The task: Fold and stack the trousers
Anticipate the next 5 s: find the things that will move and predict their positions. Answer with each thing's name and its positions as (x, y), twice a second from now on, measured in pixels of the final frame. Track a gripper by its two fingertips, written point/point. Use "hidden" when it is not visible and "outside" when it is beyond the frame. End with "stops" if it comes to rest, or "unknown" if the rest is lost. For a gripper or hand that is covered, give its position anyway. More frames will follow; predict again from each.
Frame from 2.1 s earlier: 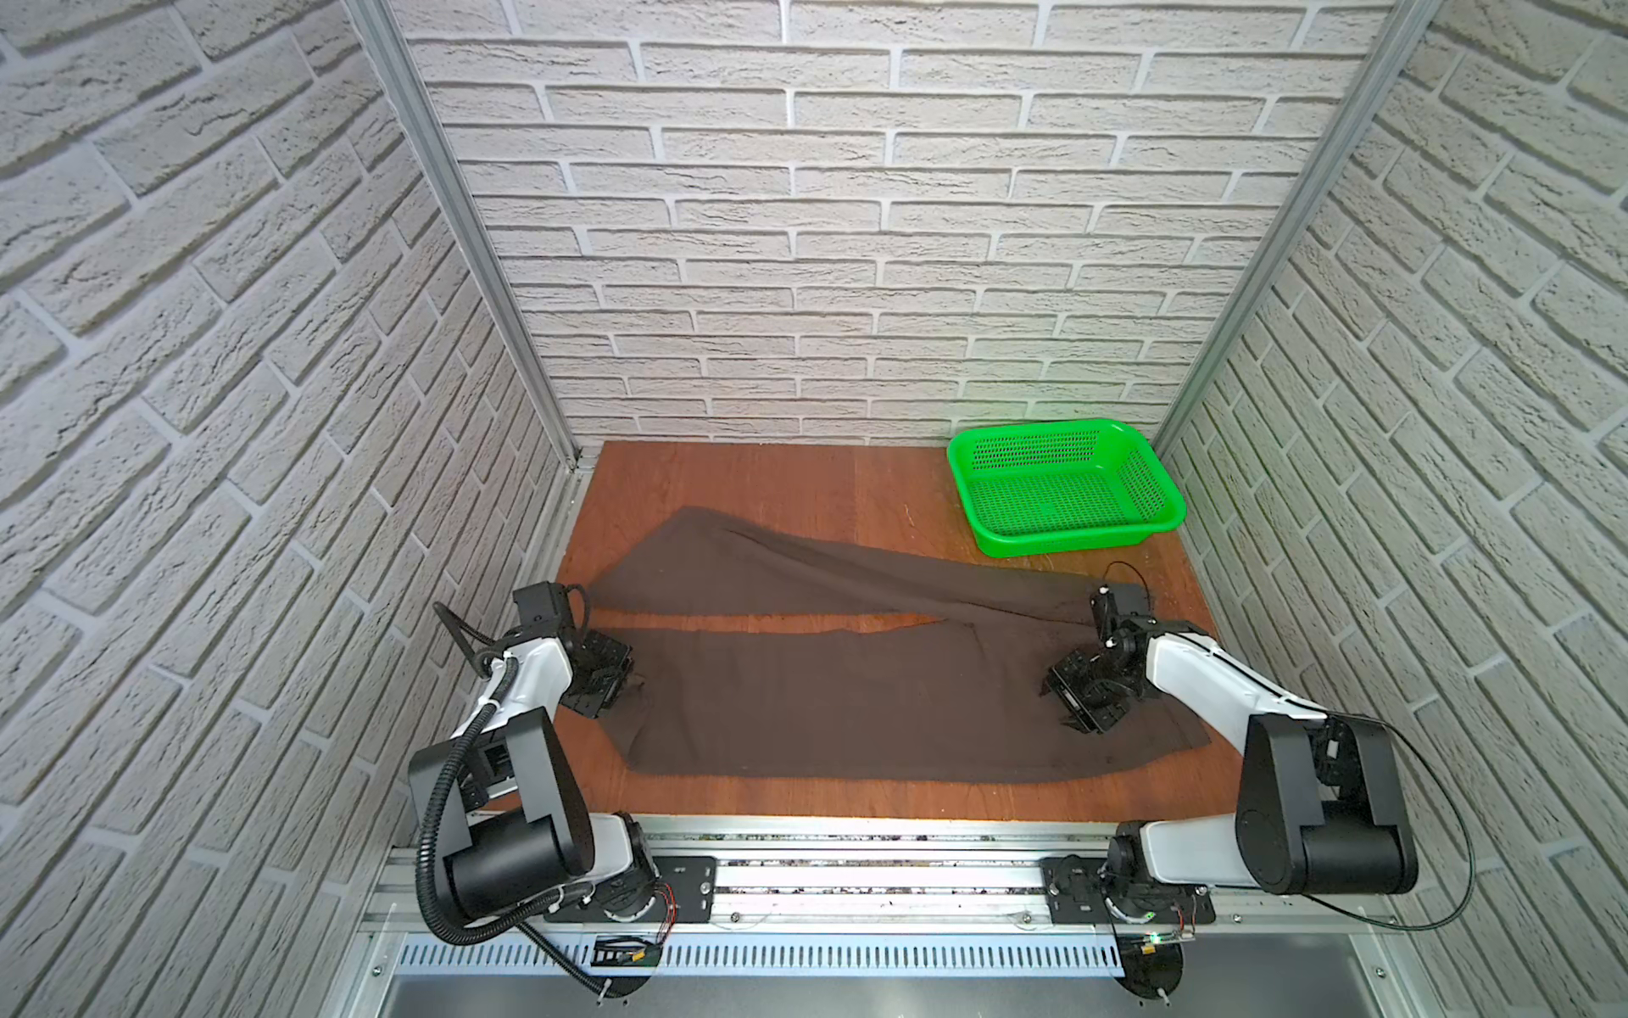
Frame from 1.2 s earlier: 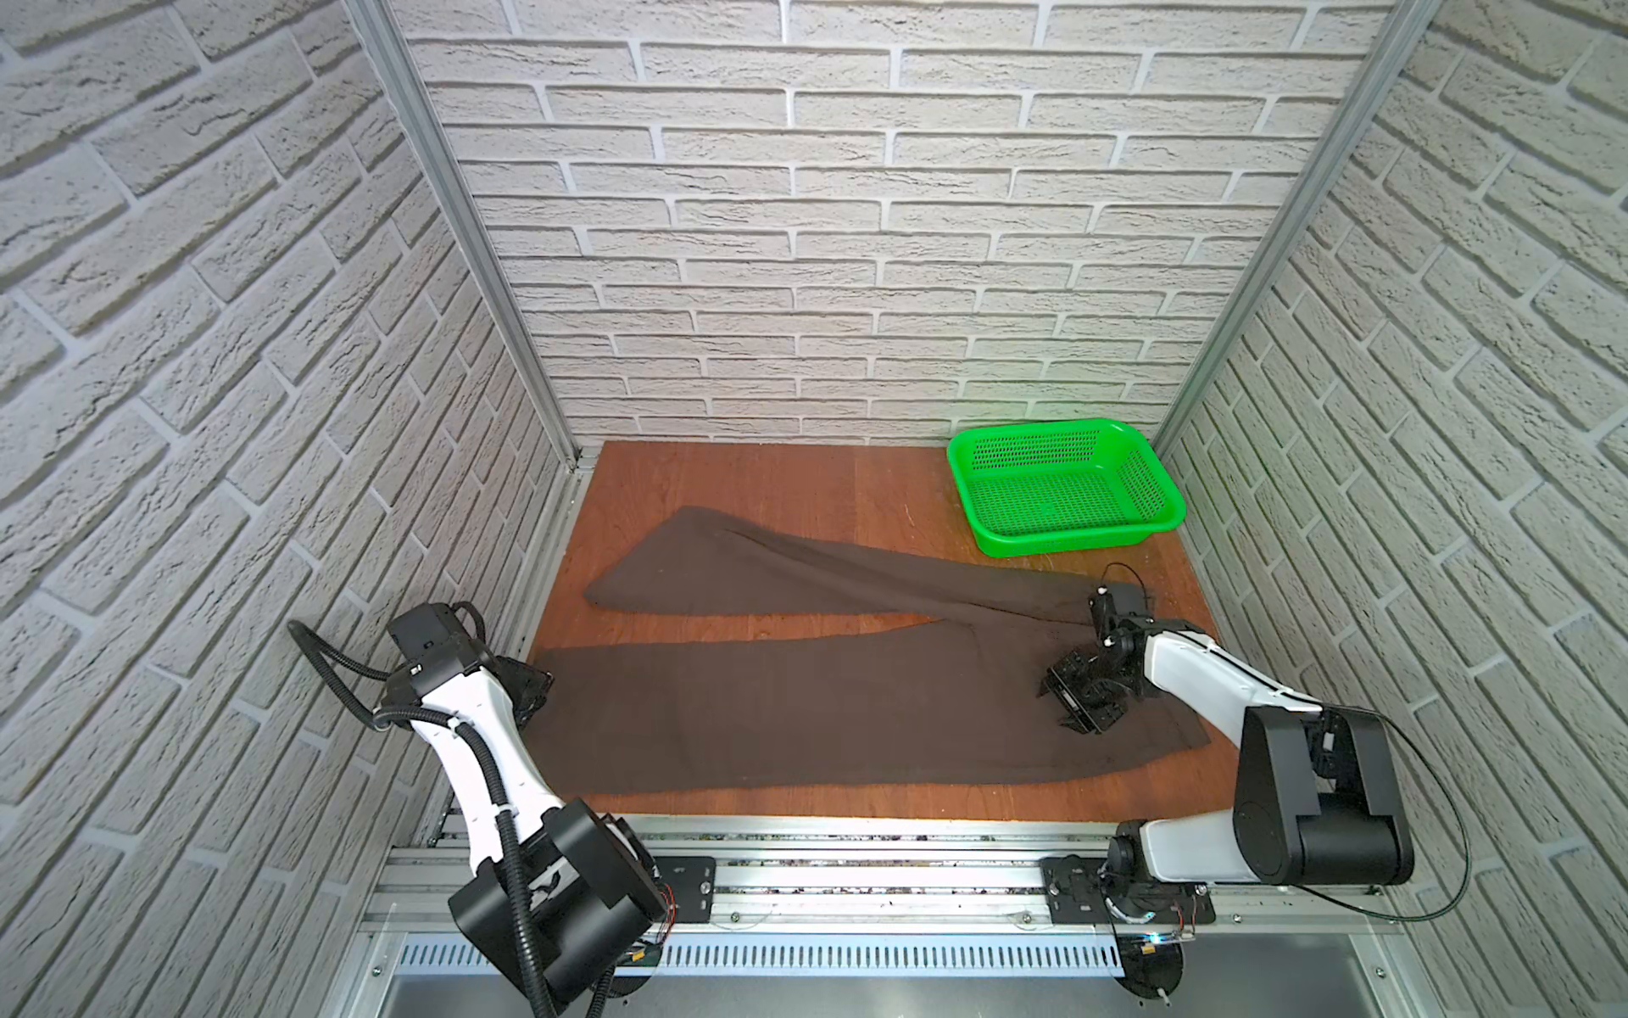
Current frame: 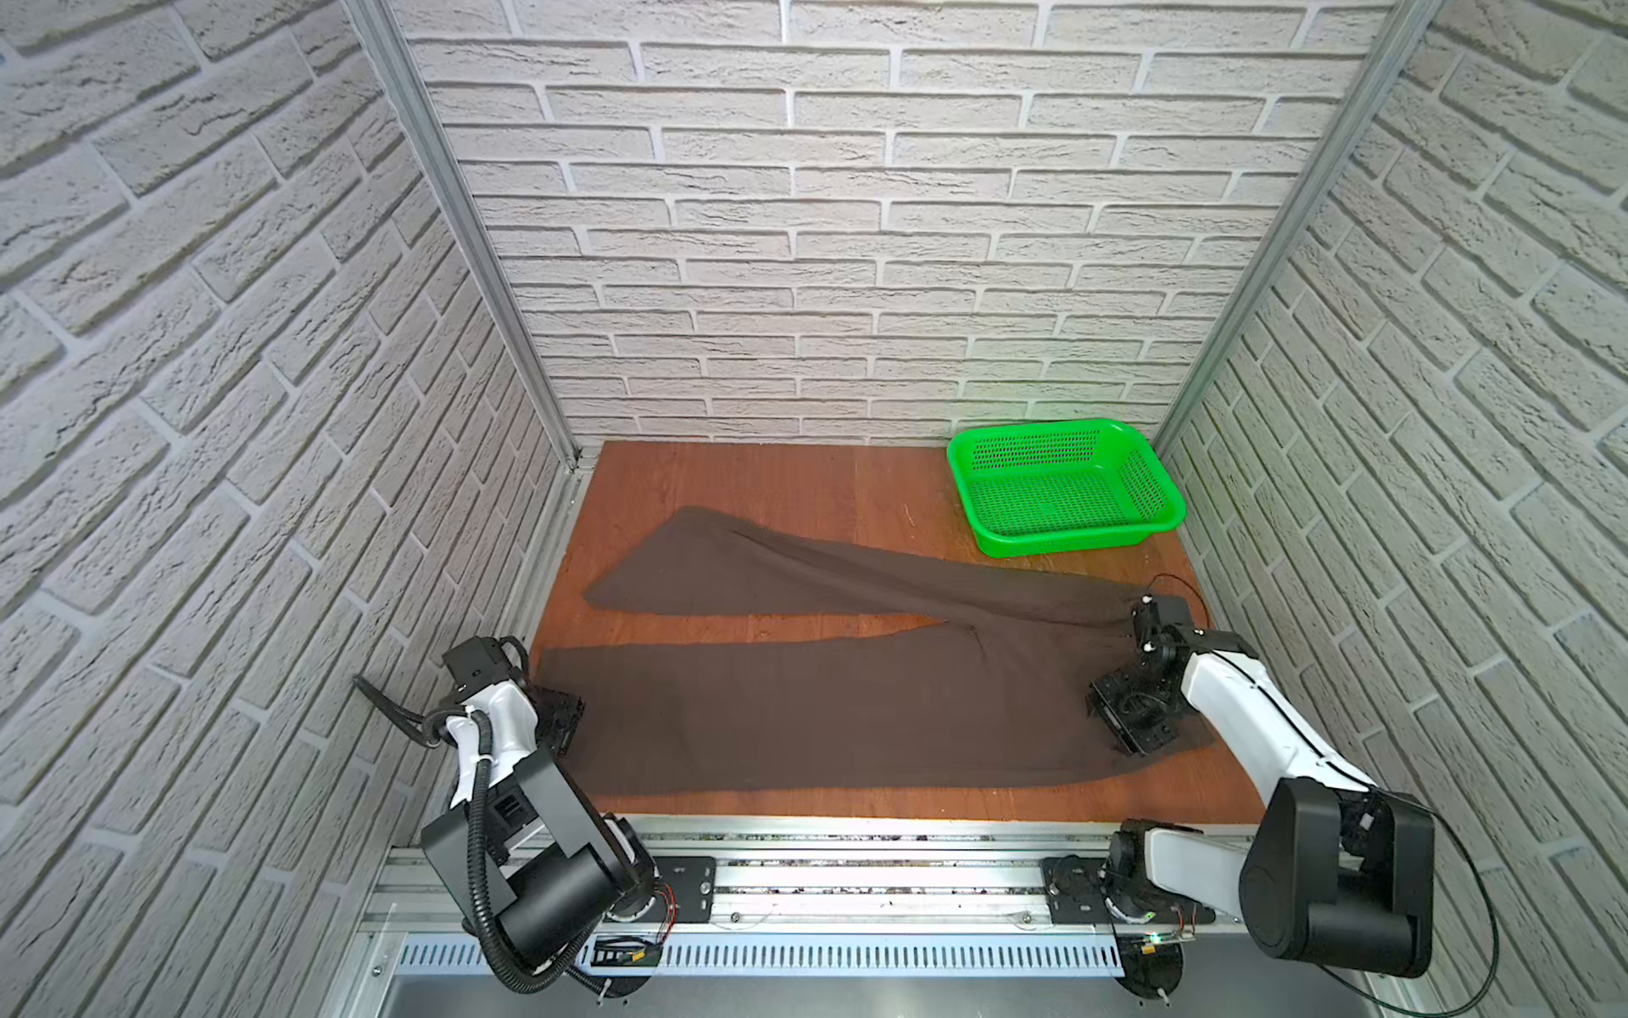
left gripper: (582, 705)/(560, 748) (611, 673)/(584, 723) (592, 686)/(568, 734) (590, 653)/(558, 706) (599, 615)/(558, 673) (616, 611)/(571, 669) (620, 608)/(577, 665) (632, 595)/(588, 649) (641, 576)/(596, 629) (643, 563)/(603, 613) (641, 580)/(613, 611)
right gripper: (1091, 697)/(1124, 746) (1080, 645)/(1109, 683) (1088, 683)/(1116, 725) (1101, 648)/(1131, 692) (1111, 600)/(1142, 646) (1111, 599)/(1141, 640) (1116, 573)/(1137, 603) (1115, 561)/(1133, 587) (1116, 546)/(1135, 580) (1108, 534)/(1130, 577) (1053, 598)/(1081, 636)

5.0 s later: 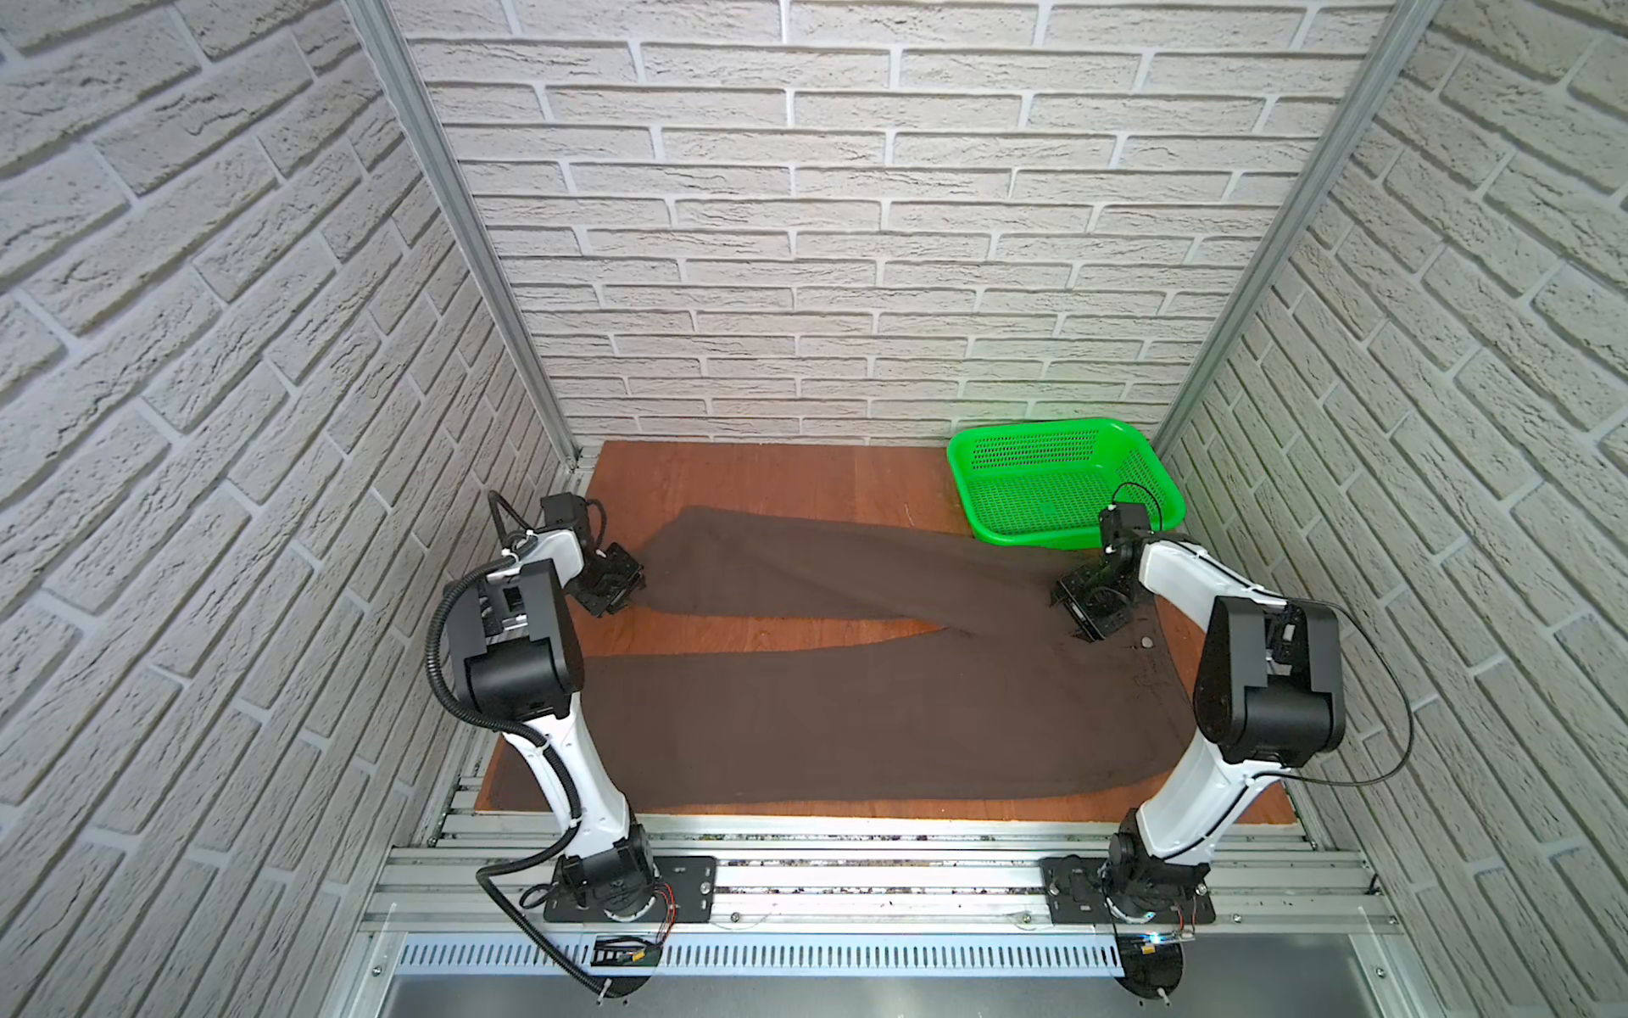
brown trousers: (870, 667) (870, 673) (873, 678) (883, 685) (890, 692) (890, 692) (889, 691) (878, 684) (865, 676) stops
left gripper: (641, 580)/(613, 611) (627, 582)/(608, 604) (645, 564)/(633, 580) (753, 563)/(742, 575) (850, 602)/(825, 611) (832, 601)/(776, 606) (804, 591)/(771, 596) (722, 544)/(710, 551) (653, 511)/(641, 517) (648, 508)/(631, 513) (666, 536)/(633, 542)

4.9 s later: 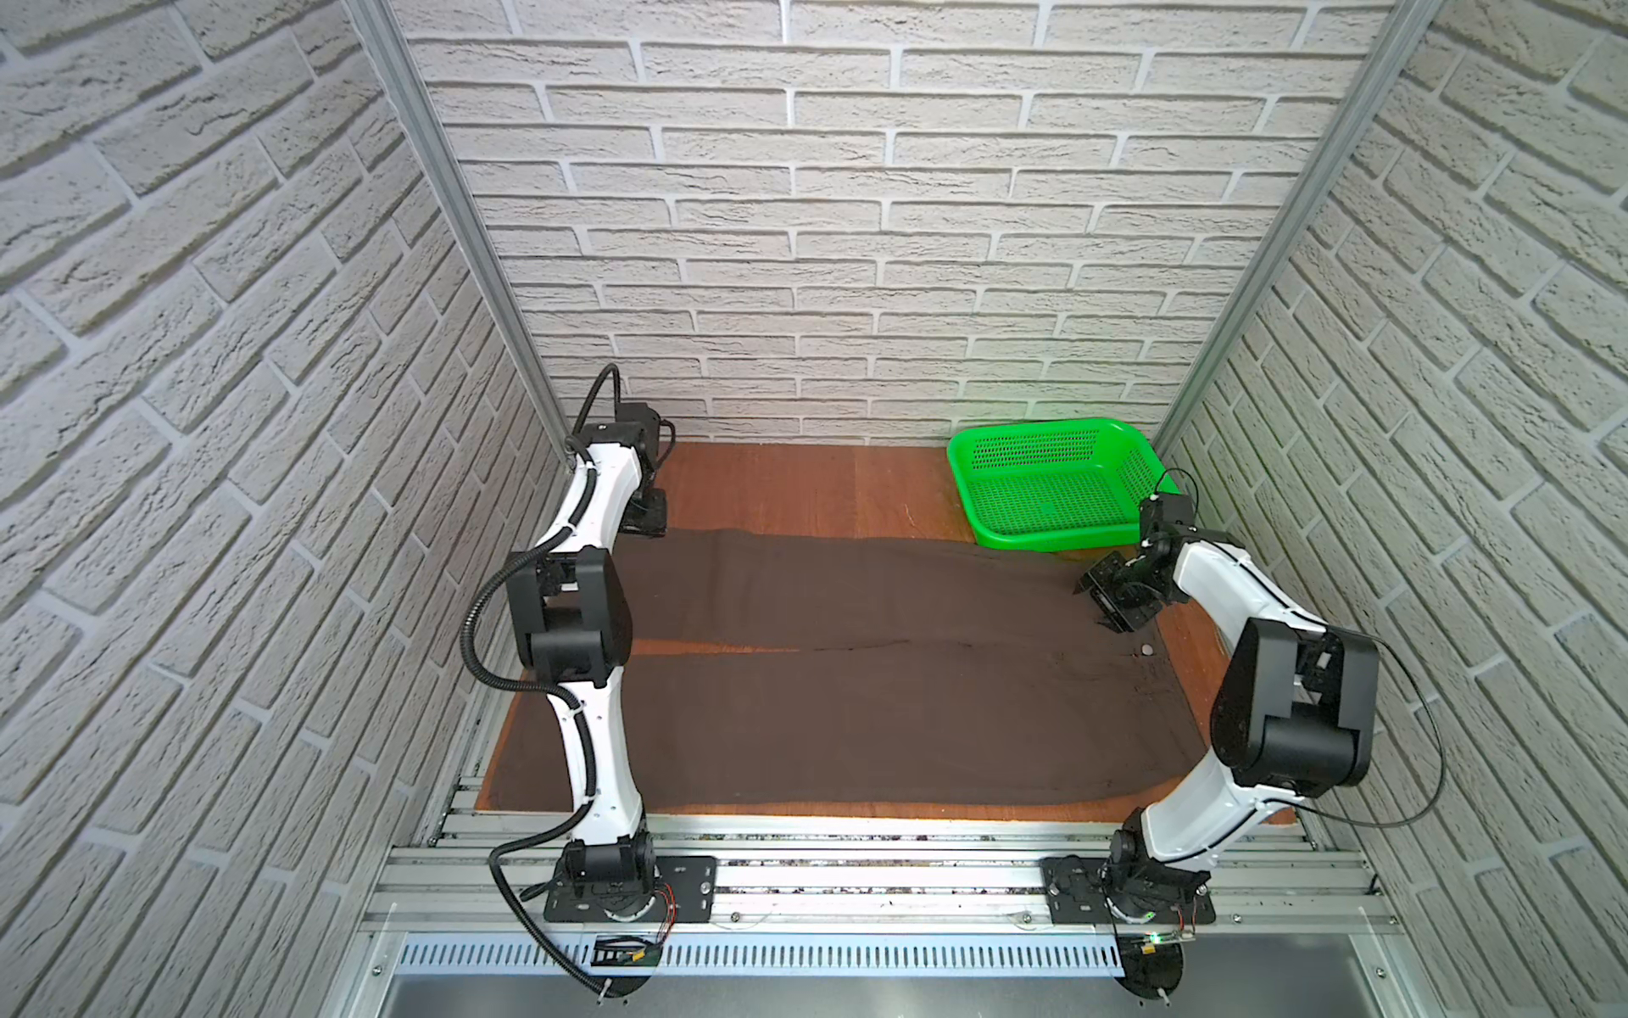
left gripper: (664, 529)/(631, 534) (672, 561)/(639, 571) (675, 561)/(643, 571) (677, 552)/(646, 562) (665, 543)/(632, 555) (664, 546)/(626, 561) (666, 563)/(624, 582) stops
right gripper: (1076, 588)/(1107, 626) (1082, 569)/(1111, 605) (1085, 554)/(1113, 590) (1086, 540)/(1114, 578) (1143, 532)/(1169, 574) (1140, 574)/(1166, 613) (1127, 621)/(1153, 659) (1153, 618)/(1182, 659) (1169, 573)/(1202, 614) (1163, 578)/(1196, 616) (1157, 589)/(1181, 617)

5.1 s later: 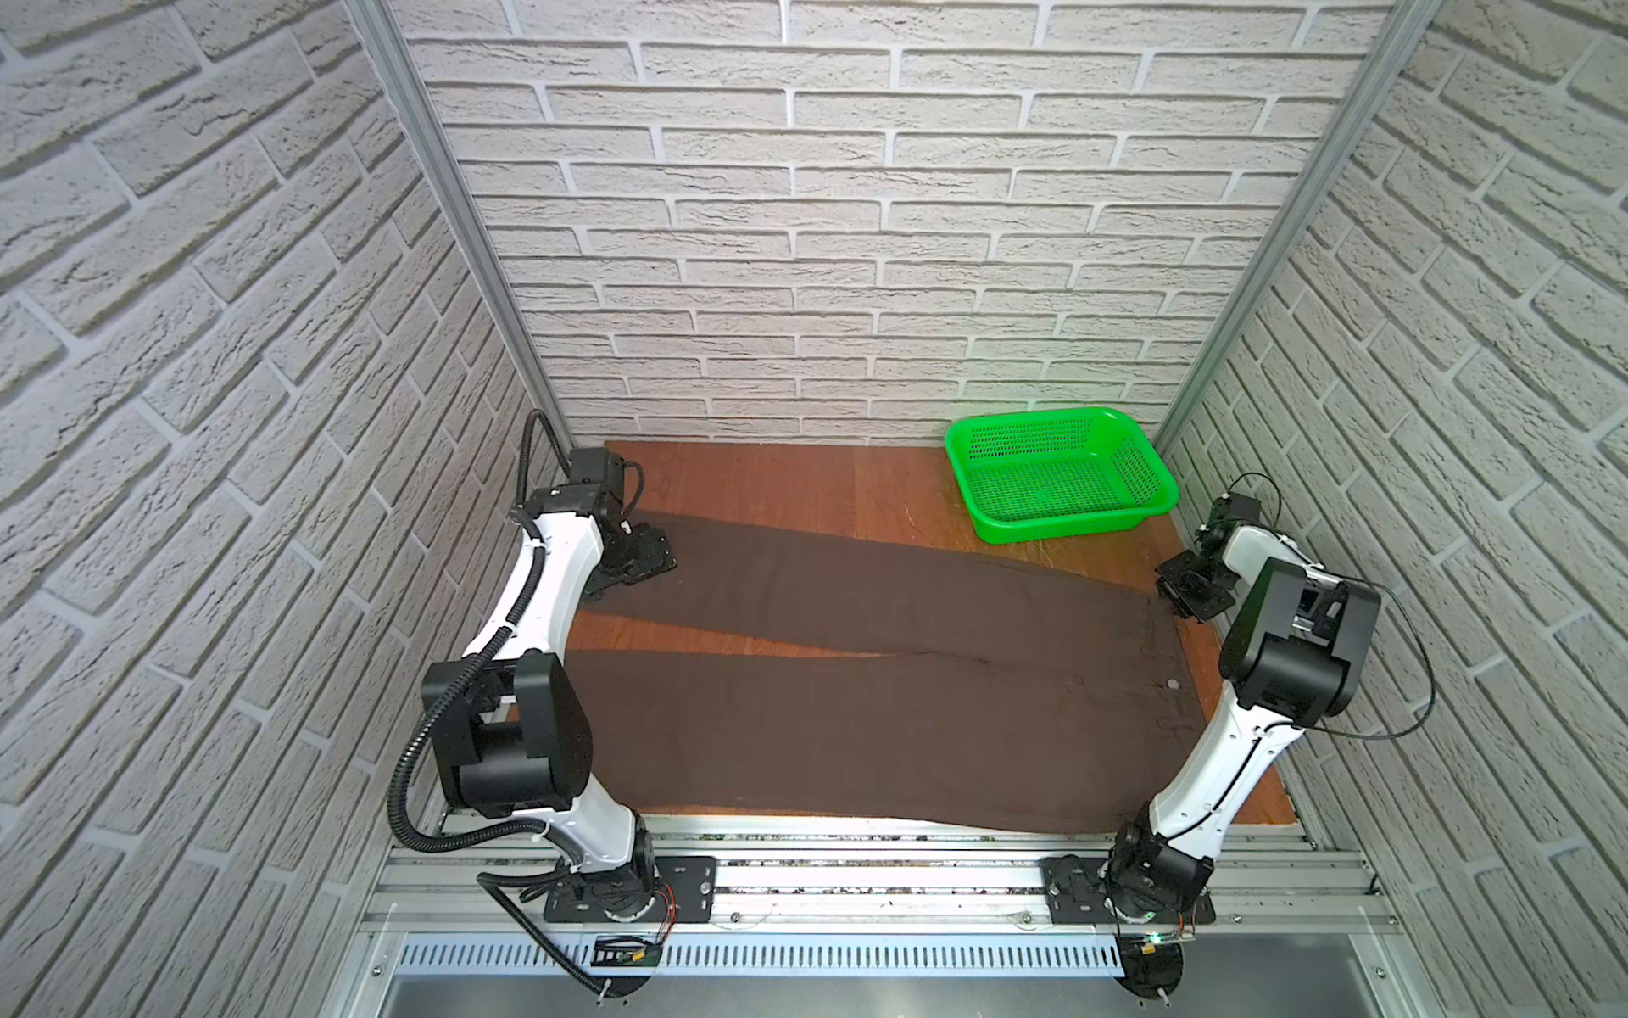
left gripper: (672, 562)/(628, 583) (662, 544)/(619, 566) (652, 526)/(609, 549) (640, 502)/(600, 525) (638, 495)/(599, 516) (642, 501)/(602, 520) (642, 503)/(603, 521) (638, 503)/(604, 519) (634, 502)/(605, 517) (617, 498)/(595, 512) (583, 489)/(569, 499)
right gripper: (1157, 590)/(1178, 616) (1163, 580)/(1179, 601) (1168, 569)/(1180, 586) (1166, 566)/(1177, 583) (1157, 568)/(1170, 587) (1147, 570)/(1161, 589) (1140, 570)/(1155, 590) (1137, 570)/(1152, 589) (1133, 570)/(1148, 588) (1139, 563)/(1153, 580) (1156, 544)/(1166, 559)

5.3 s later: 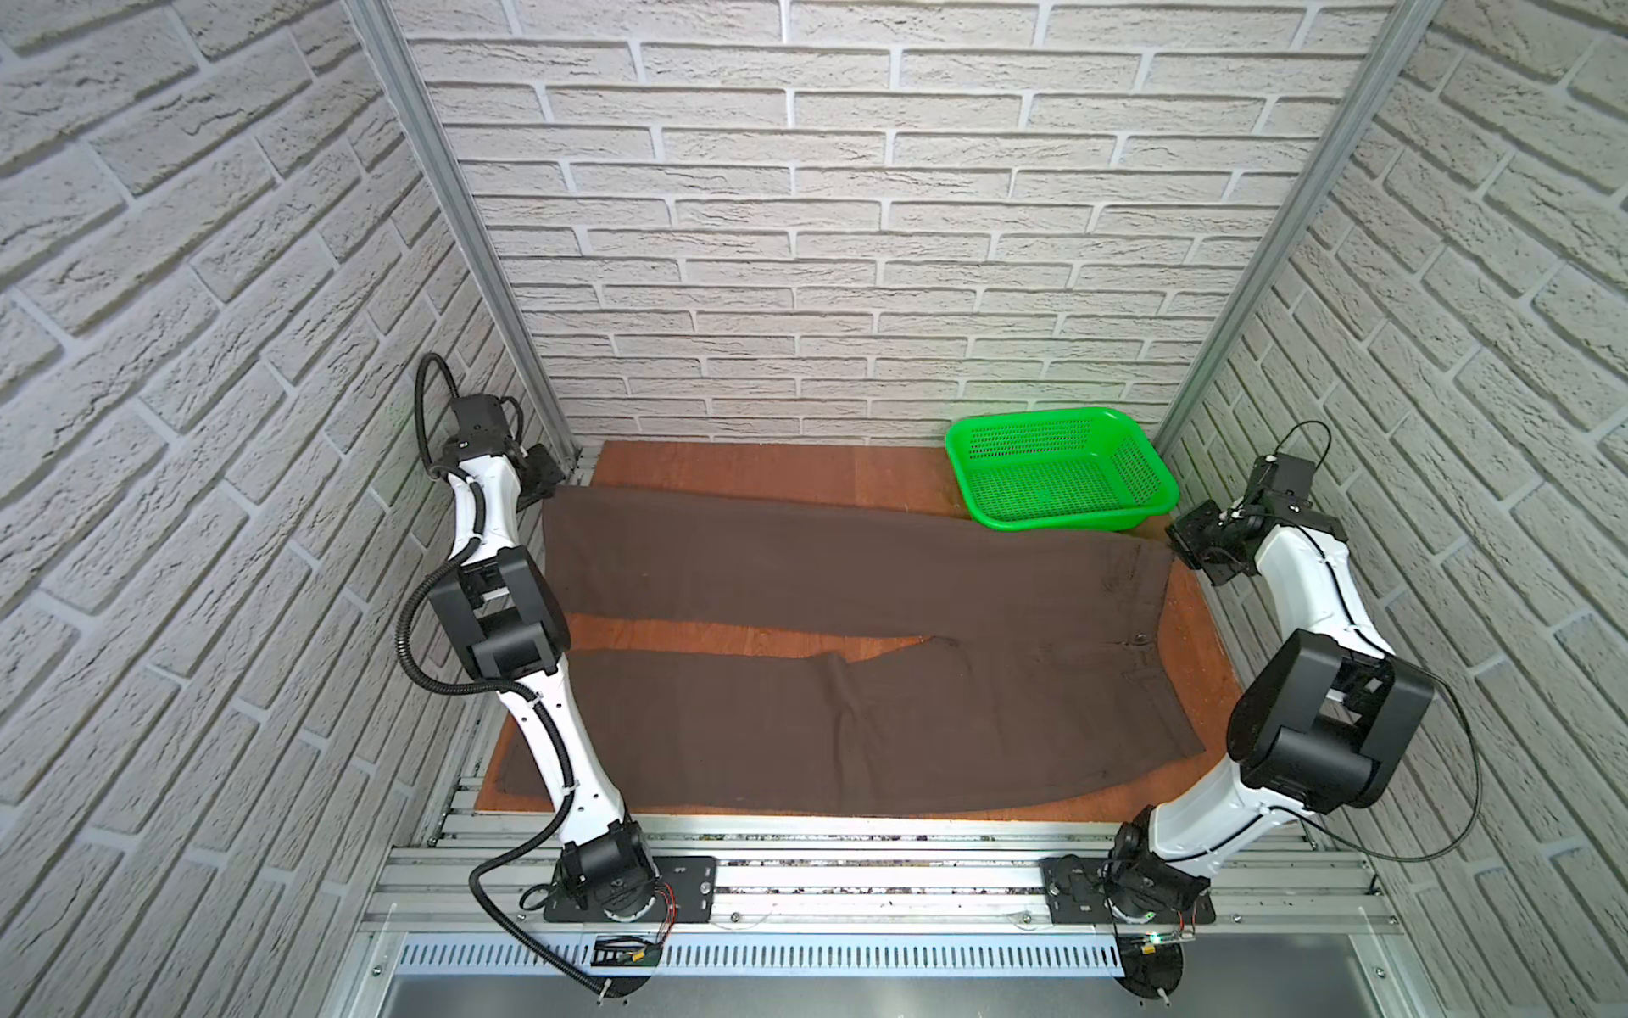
brown trousers: (855, 659) (855, 659) (858, 642) (865, 598) (862, 626) (856, 647) (852, 662) (855, 667) (860, 664) (867, 670) (870, 672)
left gripper: (560, 484)/(552, 491) (550, 498)/(543, 505) (548, 481)/(541, 489) (557, 443)/(552, 453) (549, 519)/(544, 529) (535, 583)/(530, 593) (537, 646)/(532, 657) (534, 672)/(529, 682) (534, 639)/(529, 649) (551, 692)/(545, 702) (553, 713)/(547, 723)
right gripper: (1168, 532)/(1175, 545) (1169, 533)/(1177, 546) (1171, 515)/(1179, 528) (1180, 473)/(1188, 486) (1180, 494)/(1187, 507) (1173, 525)/(1181, 538) (1168, 552)/(1175, 565) (1180, 560)/(1188, 573) (1196, 534)/(1203, 547) (1190, 565)/(1198, 578) (1186, 581)/(1194, 593)

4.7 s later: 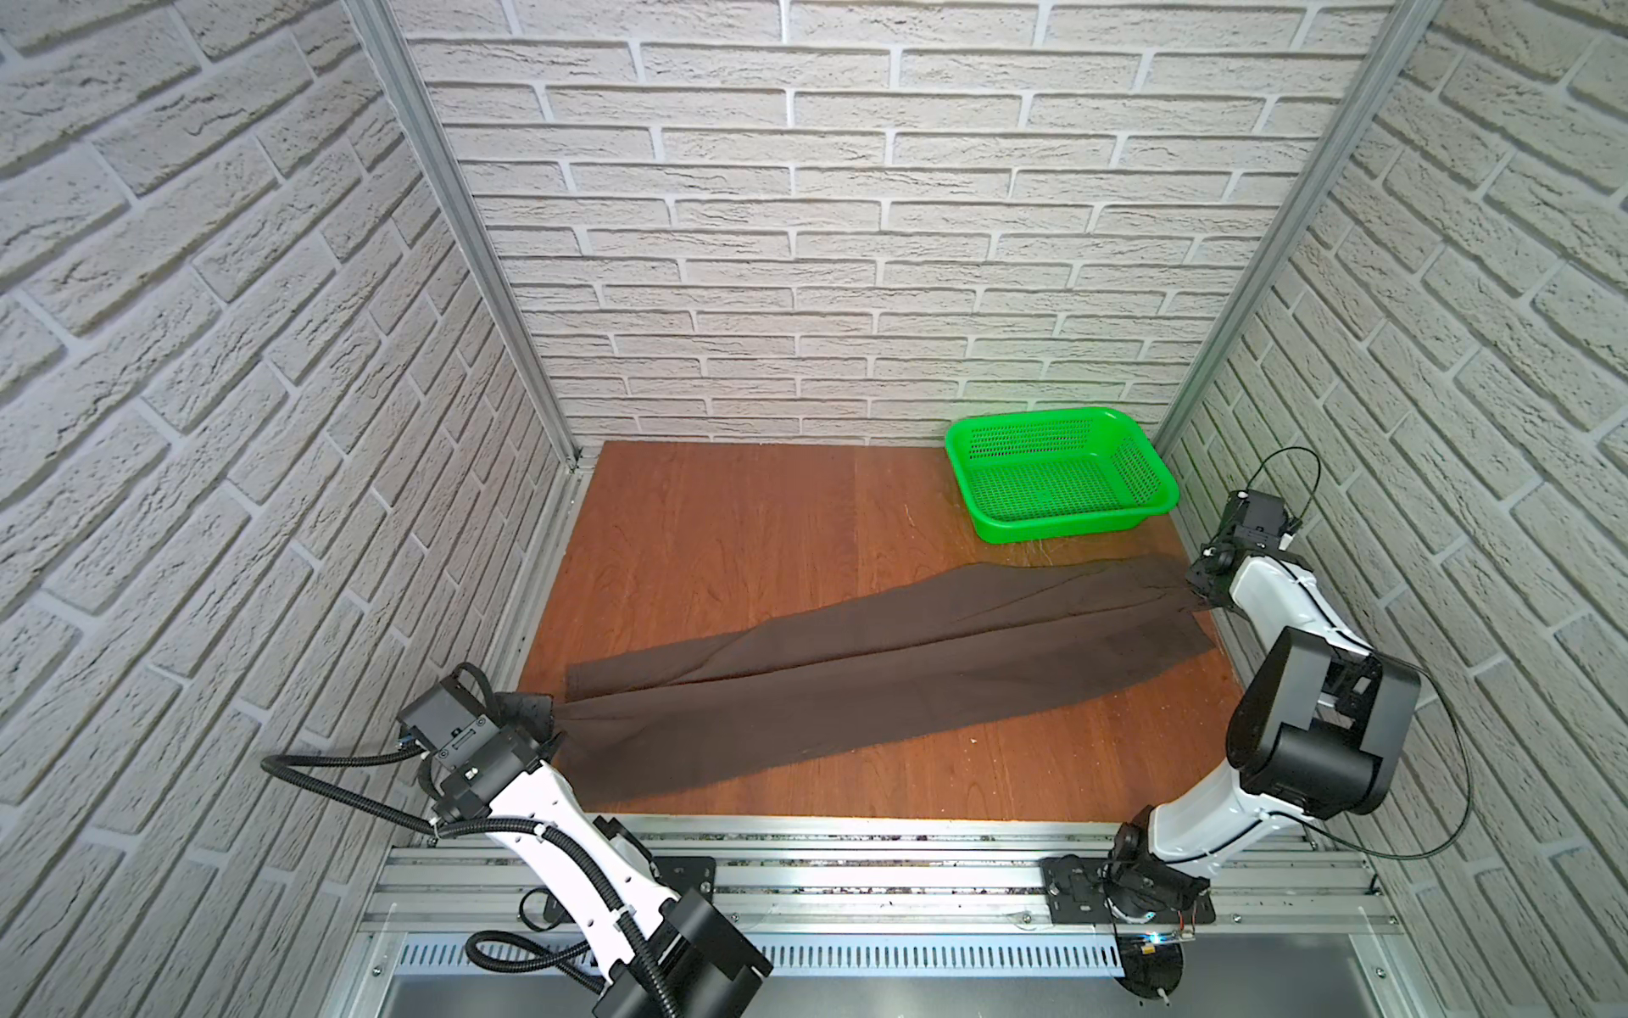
left gripper: (557, 713)/(552, 723) (554, 723)/(548, 733) (558, 739)/(552, 749) (548, 727)/(547, 750) (548, 696)/(549, 738) (620, 663)/(601, 711) (644, 681)/(615, 742) (649, 646)/(609, 708) (634, 611)/(588, 670) (608, 621)/(564, 676) (580, 640)/(541, 692)
right gripper: (1188, 578)/(1196, 590) (1188, 587)/(1196, 600) (1187, 599)/(1197, 612) (1184, 599)/(1199, 616) (1164, 592)/(1186, 618) (1084, 595)/(1117, 632) (1075, 619)/(1108, 659) (1080, 640)/(1113, 683) (1093, 665)/(1128, 712) (1045, 674)/(1086, 710) (982, 681)/(1029, 699)

